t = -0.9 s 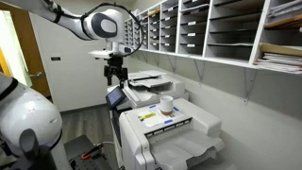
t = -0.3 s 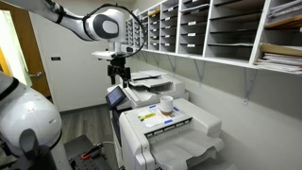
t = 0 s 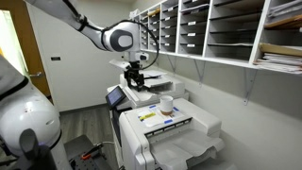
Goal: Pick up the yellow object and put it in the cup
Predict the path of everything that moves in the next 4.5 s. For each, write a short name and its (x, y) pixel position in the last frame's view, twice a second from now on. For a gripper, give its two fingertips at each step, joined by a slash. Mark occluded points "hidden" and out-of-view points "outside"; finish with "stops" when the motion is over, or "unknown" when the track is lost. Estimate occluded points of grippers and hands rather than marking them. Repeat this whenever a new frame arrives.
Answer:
yellow marker: (147, 116) (147, 116) (147, 116) (147, 116) (146, 115) (147, 102) (153, 94) (164, 89) (172, 91) (169, 96)
gripper: (140, 91)/(130, 86) (152, 105)/(144, 99) (155, 113)/(148, 108) (152, 116)/(148, 113) (151, 115)/(149, 114) (150, 103)/(149, 102) (156, 93)/(156, 93) (166, 87)/(167, 86) (174, 89)/(175, 88) (171, 94)/(172, 93)

